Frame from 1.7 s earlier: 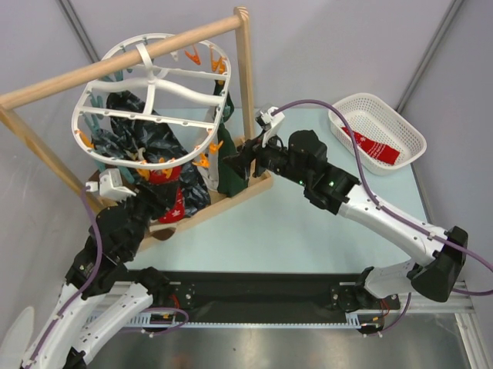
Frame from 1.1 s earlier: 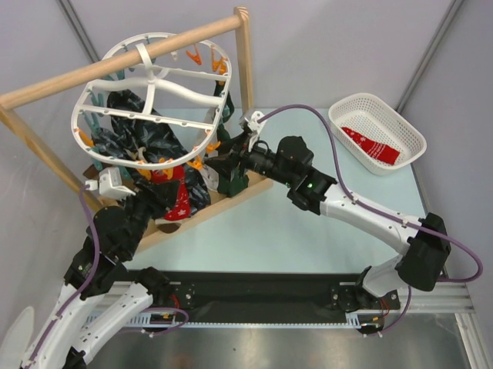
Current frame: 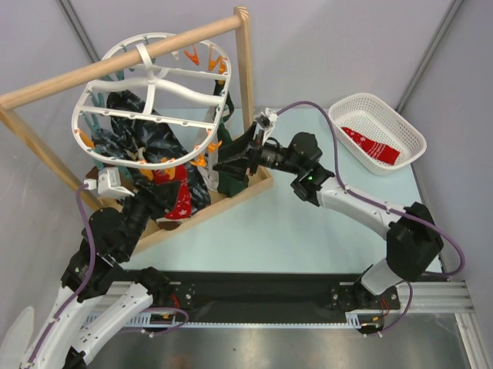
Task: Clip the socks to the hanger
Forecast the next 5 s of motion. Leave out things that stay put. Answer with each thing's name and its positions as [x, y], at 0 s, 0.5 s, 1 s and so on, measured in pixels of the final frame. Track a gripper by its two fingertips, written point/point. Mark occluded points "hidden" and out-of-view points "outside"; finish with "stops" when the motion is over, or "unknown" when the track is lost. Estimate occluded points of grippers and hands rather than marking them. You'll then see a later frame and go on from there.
white round clip hanger: [152, 101] [152, 101] [152, 101] [153, 102] [154, 103] [156, 102] [158, 101] [157, 99] [157, 97] [158, 94] [159, 90]
robot's left gripper: [166, 186]/[178, 181] [167, 186]/[179, 182] [168, 186]/[179, 182] [168, 187]/[180, 183] [168, 187]/[177, 186] [179, 172]/[181, 179] [198, 154]/[207, 157] [195, 149]/[206, 151] [196, 147]/[206, 147] [195, 159]/[203, 158] [195, 152]/[206, 151]
robot's right gripper: [213, 166]/[218, 151] [203, 163]/[208, 152] [197, 157]/[204, 148] [202, 150]/[207, 145] [205, 155]/[208, 151] [202, 159]/[205, 156] [204, 160]/[208, 157] [202, 163]/[206, 159] [205, 162]/[208, 159] [207, 163]/[210, 159] [206, 158]/[209, 155]

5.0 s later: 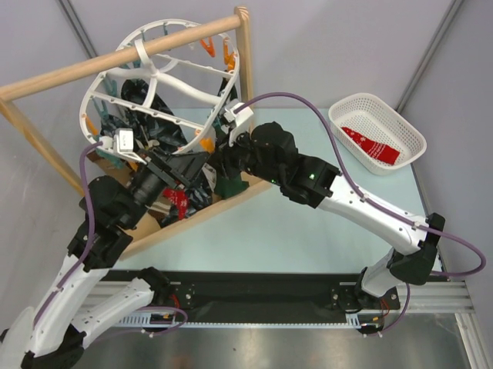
white round clip hanger: [159, 89] [159, 86] [155, 91] [153, 98] [150, 100] [149, 98] [148, 96] [147, 93] [145, 89] [144, 94] [144, 99]
robot's left gripper: [195, 152]/[206, 151] [198, 150]/[207, 144] [193, 162]/[203, 162] [175, 169]/[184, 170] [180, 159]/[184, 165] [198, 145]/[207, 154] [197, 144]/[202, 145] [194, 136]/[202, 132] [187, 143]/[197, 138] [170, 146]/[180, 144] [172, 148]/[182, 147]
robot's right gripper: [206, 158]/[209, 155] [206, 155]/[210, 152] [205, 155]/[209, 153] [205, 154]/[209, 152] [203, 152]/[207, 149] [203, 152]/[207, 149] [202, 150]/[206, 147] [202, 152]/[206, 149] [203, 150]/[207, 147] [206, 145]/[223, 132] [229, 151]/[244, 136]

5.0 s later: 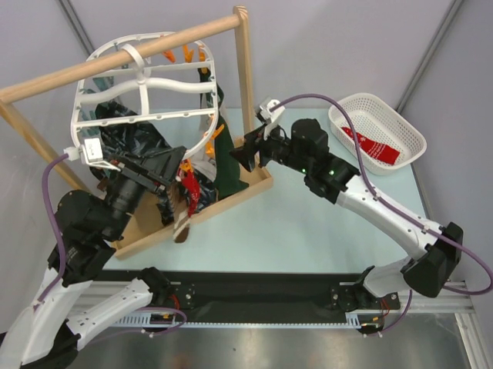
robot's left gripper: [172, 149]/[183, 147] [166, 152]/[176, 152] [162, 155]/[172, 155] [165, 157]/[174, 158] [169, 162]/[178, 164] [193, 174]/[201, 181] [193, 172]/[202, 182] [194, 159]/[205, 166] [195, 149]/[204, 151] [193, 146]/[204, 148] [191, 154]/[201, 152]
robot's right gripper: [230, 152]/[244, 137] [211, 177]/[218, 152] [195, 176]/[203, 152] [194, 165]/[201, 149] [195, 162]/[197, 156] [192, 160]/[194, 154] [200, 163]/[200, 159] [198, 166]/[199, 162] stops

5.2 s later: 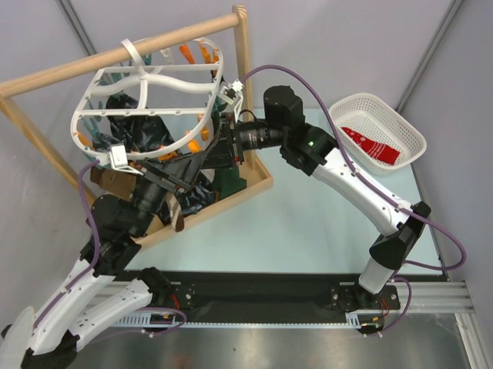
red patterned sock: [373, 147] [373, 147] [373, 147] [373, 147] [373, 147] [373, 147] [372, 146] [367, 139] [364, 134] stops
robot's right gripper: [196, 166]/[197, 163] [195, 167]/[195, 164] [194, 167]/[195, 164] [217, 163]/[226, 151] [319, 107]/[339, 111] [371, 131]/[385, 143] [379, 145]/[389, 159] [388, 144]/[388, 144] [375, 126]/[375, 126] [375, 131]/[386, 141] [389, 135]/[392, 145]

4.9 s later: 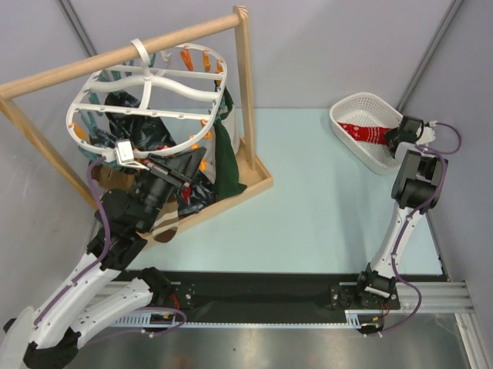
red patterned sock: [365, 134] [361, 130] [367, 130] [379, 131] [377, 138] [377, 138] [377, 137] [376, 135] [350, 107] [289, 193] [240, 209]
robot's right gripper: [389, 136]/[392, 145] [386, 136]/[386, 136] [398, 118]/[398, 118] [399, 109]/[399, 109] [390, 133]/[391, 134] [389, 129]/[396, 134] [386, 126]/[393, 132] [389, 123]/[389, 123] [351, 90]/[351, 90] [287, 175]/[287, 175] [233, 194]/[233, 194]

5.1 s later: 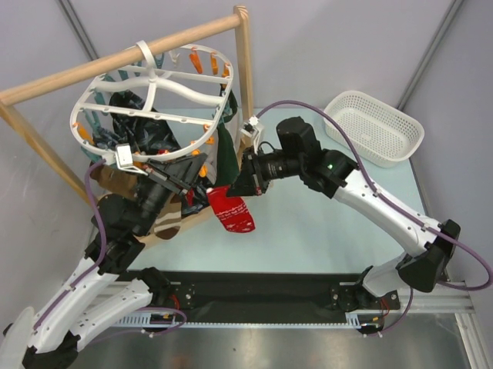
red patterned sock: [230, 209] [219, 198] [220, 196] [220, 198] [217, 198] [219, 200] [219, 200] [211, 193] [202, 176] [213, 175] [209, 177]
robot's left gripper: [202, 155]/[205, 155] [202, 155]/[205, 154] [203, 155]/[205, 154] [203, 155]/[205, 154] [203, 155]/[205, 154] [203, 155]/[205, 154] [201, 157]/[205, 156] [195, 168]/[208, 165] [186, 187]/[198, 188] [207, 208]/[223, 212] [212, 212]/[220, 215]
robot's right gripper: [227, 193]/[227, 193] [215, 178]/[215, 178] [213, 173]/[213, 173] [211, 173]/[211, 173] [212, 176]/[212, 176] [212, 172]/[212, 172] [210, 172]/[210, 172] [208, 173]/[208, 173] [225, 172]/[237, 167] [277, 204]/[300, 200] [295, 204]/[311, 204]

